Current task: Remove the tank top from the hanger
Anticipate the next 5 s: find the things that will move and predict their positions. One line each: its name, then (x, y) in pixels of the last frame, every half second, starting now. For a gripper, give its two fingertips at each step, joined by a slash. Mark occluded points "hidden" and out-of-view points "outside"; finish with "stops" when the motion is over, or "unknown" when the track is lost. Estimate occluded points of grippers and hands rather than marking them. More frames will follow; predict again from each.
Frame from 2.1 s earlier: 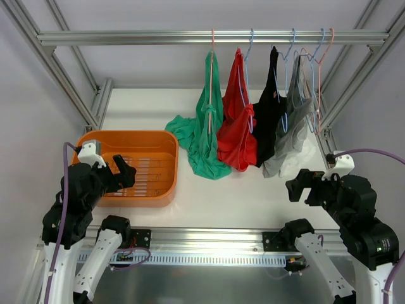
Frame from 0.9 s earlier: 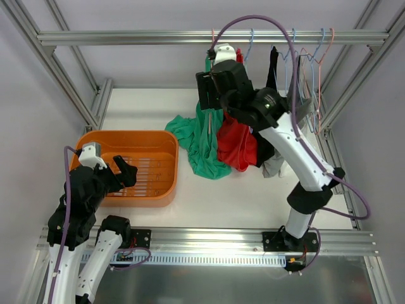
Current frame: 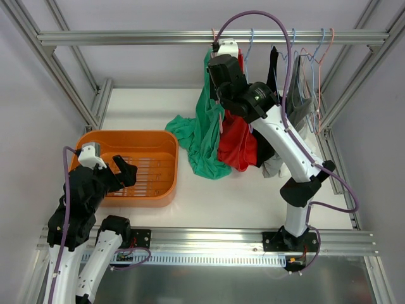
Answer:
robot's left gripper: (112, 171)/(135, 166) (112, 171)/(135, 166) (112, 171)/(135, 166) (113, 171)/(136, 167) (116, 171)/(139, 168) (119, 168)/(142, 166) (120, 169)/(142, 167) (121, 169)/(144, 168) (123, 169)/(145, 168) stops
robot's right gripper: (216, 85)/(219, 85) (216, 85)/(216, 85) (215, 78)/(215, 78) (221, 79)/(221, 79) (240, 96)/(240, 96) (232, 104)/(238, 102) (207, 101)/(222, 95) (212, 98)/(226, 92) (221, 95)/(236, 88) (224, 94)/(239, 86) (224, 95)/(231, 91)

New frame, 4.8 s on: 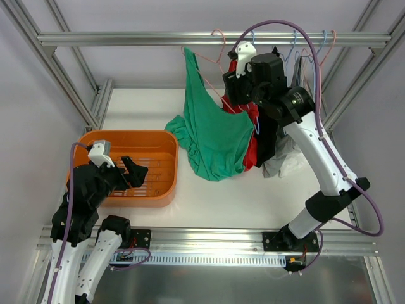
green tank top: (209, 129) (207, 129) (207, 128) (213, 141) (244, 162) (262, 177) (261, 184) (255, 188) (238, 189) (230, 191) (229, 192)
pink wire hanger: (219, 80) (215, 80) (218, 74) (230, 108) (282, 140) (317, 156) (309, 161) (309, 180) (262, 131) (260, 104) (248, 109)
robot's left gripper: (125, 168)/(147, 167) (125, 168)/(147, 167) (125, 168)/(147, 167) (133, 164)/(153, 168) (191, 127)/(208, 147) (250, 105)/(273, 127) (257, 119)/(257, 120) (218, 112)/(218, 112) (224, 209)/(224, 209) (201, 199)/(214, 209) (172, 160)/(193, 172)
robot's right gripper: (227, 94)/(239, 87) (224, 94)/(224, 94) (223, 85)/(223, 85) (236, 122)/(236, 122) (298, 165)/(298, 165) (335, 185)/(335, 184) (318, 182)/(319, 182) (320, 211)/(320, 211) (265, 163)/(265, 163) (262, 126)/(262, 125) (253, 137)/(253, 137)

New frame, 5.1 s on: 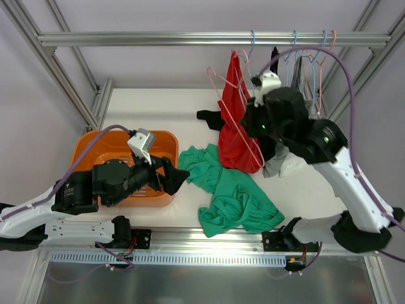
green tank top: (229, 192) (229, 192) (229, 192) (229, 192) (229, 192) (219, 195) (205, 171) (162, 145) (138, 153) (139, 170) (140, 171)
pink wire hanger: (240, 113) (228, 83) (216, 83) (210, 84) stops
robot's left gripper: (167, 161)/(189, 172) (167, 172)/(188, 185) (172, 178)/(194, 191) (197, 181)/(218, 194) (224, 194)/(244, 205) (224, 203)/(225, 204) (199, 150)/(200, 151) (134, 108)/(135, 108) (112, 124)/(114, 124) (123, 156)/(147, 150) (136, 166)/(158, 166)
robot's right gripper: (242, 121)/(242, 121) (223, 88)/(223, 88) (214, 95)/(218, 94) (233, 111)/(258, 104) (273, 186)/(291, 170) (284, 209)/(297, 187) (285, 205)/(299, 183) (283, 195)/(298, 175) (271, 178)/(288, 162) (251, 134)/(276, 126) (245, 88)/(260, 84)

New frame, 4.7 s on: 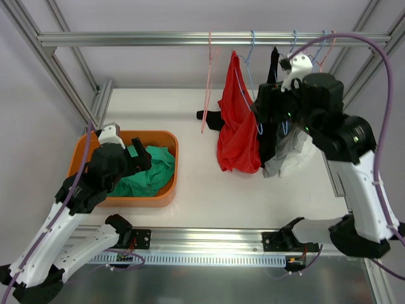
red tank top: (239, 123) (238, 123) (239, 123) (242, 128) (257, 161) (264, 179) (260, 191) (254, 200) (248, 197) stops
blue wire hanger: (248, 85) (247, 84) (251, 85) (259, 101) (283, 153) (296, 186) (299, 184) (315, 132) (307, 119) (272, 120) (245, 89)
robot's left gripper: (126, 161)/(150, 155) (137, 172)/(158, 174) (142, 173)/(162, 177) (166, 154)/(183, 165) (231, 118)/(250, 134) (252, 128)/(253, 128) (218, 114)/(219, 114) (254, 240)/(254, 241) (229, 201)/(234, 205) (203, 182)/(222, 201) (203, 184)/(222, 203)
robot's right gripper: (252, 105)/(276, 99) (247, 88)/(249, 88) (251, 79)/(251, 79) (259, 107)/(259, 107) (289, 176)/(289, 176) (303, 200)/(303, 200) (323, 236)/(323, 236) (298, 153)/(298, 152) (300, 152)/(300, 152) (274, 139)/(275, 139) (237, 84)/(237, 84)

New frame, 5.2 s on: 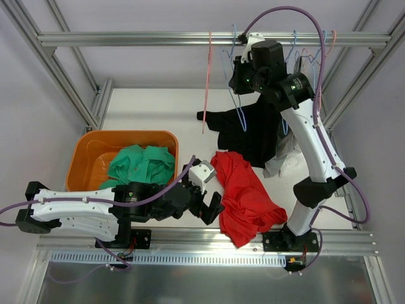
red tank top: (246, 198) (246, 198) (246, 198) (247, 203) (218, 193) (175, 150) (132, 144) (132, 167) (134, 172) stops
blue wire hanger: (235, 79) (229, 84) (230, 84) (225, 84) (231, 84) (229, 84) (227, 84) (230, 84) (232, 84) (232, 84) (227, 84)
robot's left gripper: (205, 187)/(224, 207) (215, 192)/(235, 209) (229, 196)/(249, 209) (247, 210)/(248, 210) (209, 184)/(211, 185) (160, 132)/(163, 132) (107, 126)/(110, 125) (128, 164)/(130, 164) (129, 169)/(148, 161) (121, 156)/(144, 156) (127, 168)/(149, 173)
robot's right gripper: (231, 84)/(231, 84) (220, 96)/(244, 92) (285, 154)/(309, 142) (275, 193)/(291, 176) (279, 198)/(295, 179) (278, 195)/(295, 176) (275, 190)/(291, 171) (260, 169)/(277, 154) (282, 123)/(310, 114) (270, 91)/(298, 88) (281, 85)/(282, 85)

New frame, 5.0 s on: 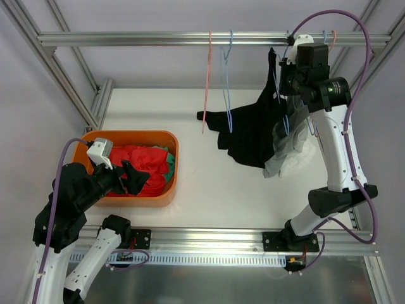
black tank top: (256, 123) (253, 120) (255, 137) (258, 179) (260, 198) (256, 195) (254, 205) (246, 212) stops
blue wire hanger: (281, 84) (279, 79) (286, 108) (292, 173) (298, 199) (294, 207) (294, 220) (309, 129) (301, 143) (281, 113) (258, 82)
robot's left gripper: (127, 168)/(149, 173) (130, 169)/(151, 175) (142, 164)/(160, 173) (204, 144)/(217, 163) (260, 144)/(270, 158) (252, 138)/(252, 138) (229, 127)/(230, 127) (258, 216)/(258, 216) (236, 198)/(244, 204) (232, 205)/(248, 225) (225, 216)/(239, 237)
robot's right gripper: (281, 85)/(282, 85) (280, 79)/(280, 79) (282, 109)/(282, 109) (295, 190)/(295, 190) (307, 221)/(307, 221) (302, 221)/(302, 221) (307, 249)/(307, 249) (303, 161)/(303, 161) (304, 160)/(304, 160) (281, 122)/(281, 122) (256, 80)/(256, 80)

